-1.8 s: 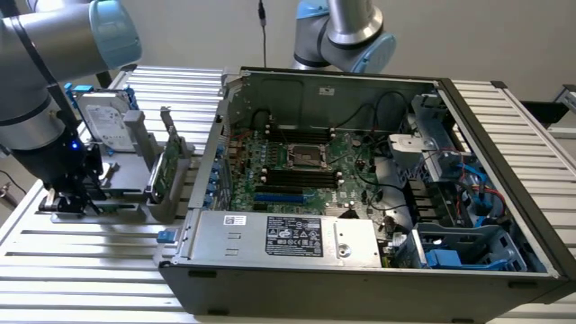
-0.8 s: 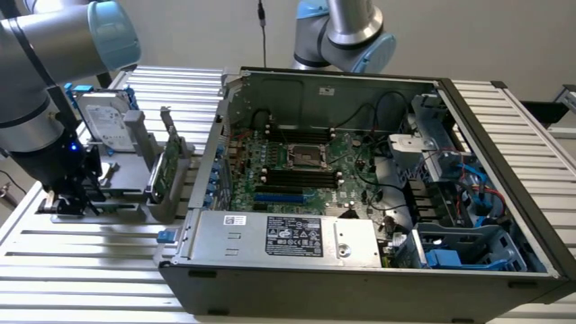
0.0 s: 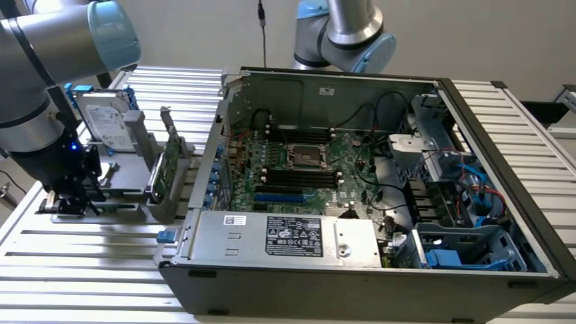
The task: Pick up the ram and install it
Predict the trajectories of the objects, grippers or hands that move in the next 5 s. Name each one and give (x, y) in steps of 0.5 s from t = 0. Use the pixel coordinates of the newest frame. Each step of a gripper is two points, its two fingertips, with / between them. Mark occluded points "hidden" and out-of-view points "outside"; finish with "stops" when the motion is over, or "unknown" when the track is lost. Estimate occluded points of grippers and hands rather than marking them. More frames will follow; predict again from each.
gripper: (99, 204)/(92, 217) (98, 207)/(94, 214) (97, 209)/(95, 212) (97, 210)/(96, 212) (97, 210)/(96, 212) (97, 210)/(96, 212) (97, 209)/(96, 211) (96, 209)/(95, 210) (96, 207)/(95, 209) (94, 205)/(93, 207) (92, 202)/(91, 204)

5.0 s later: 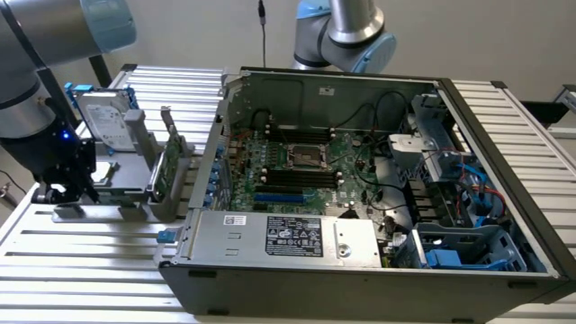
green RAM stick: (92, 200) (88, 195) (84, 188) (79, 179) (85, 169) (91, 158) (97, 148) (108, 140) (123, 134) (137, 128) (151, 122)
gripper: (92, 202)/(91, 204) (89, 196)/(88, 198) (84, 189)/(83, 191) (81, 180)/(80, 182) (83, 170)/(82, 172) (90, 159)/(88, 161) (98, 148)/(96, 150) (107, 135)/(106, 137) (119, 126)/(118, 128) (135, 122)/(134, 123) (152, 119)/(151, 121)

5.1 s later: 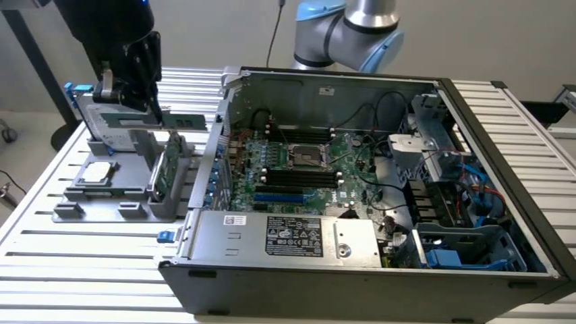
green RAM stick: (154, 121) (171, 119) (188, 117) (205, 116) (222, 114) (239, 116) (256, 118) (273, 119) (288, 120) (295, 116) (301, 112)
gripper: (155, 118)/(154, 120) (172, 115)/(171, 117) (189, 112)/(188, 114) (207, 111)/(206, 113) (224, 111)/(223, 113) (241, 114)/(240, 115) (258, 117)/(258, 119) (274, 119)/(274, 121) (288, 118)/(288, 120) (296, 114)/(296, 116) (301, 111)/(301, 113)

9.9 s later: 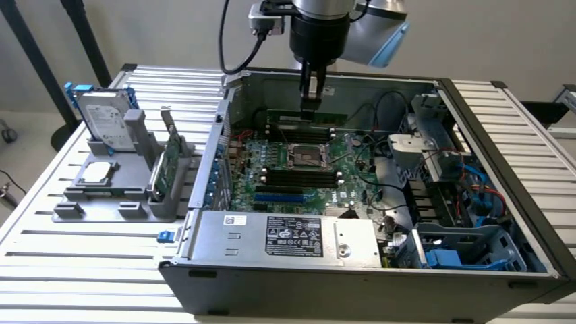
green RAM stick: (307, 118) (305, 124) (304, 129) (304, 135) (303, 139) (303, 144) (303, 149) (303, 154) (303, 158) (303, 163) (303, 167)
gripper: (308, 117)/(308, 119) (306, 122)/(306, 124) (304, 129)/(304, 130) (304, 135)/(304, 137) (304, 140)/(304, 142) (303, 144)/(303, 146) (303, 149)/(303, 151) (303, 154)/(303, 156) (303, 159)/(303, 161) (303, 163)/(303, 165) (304, 167)/(304, 168)

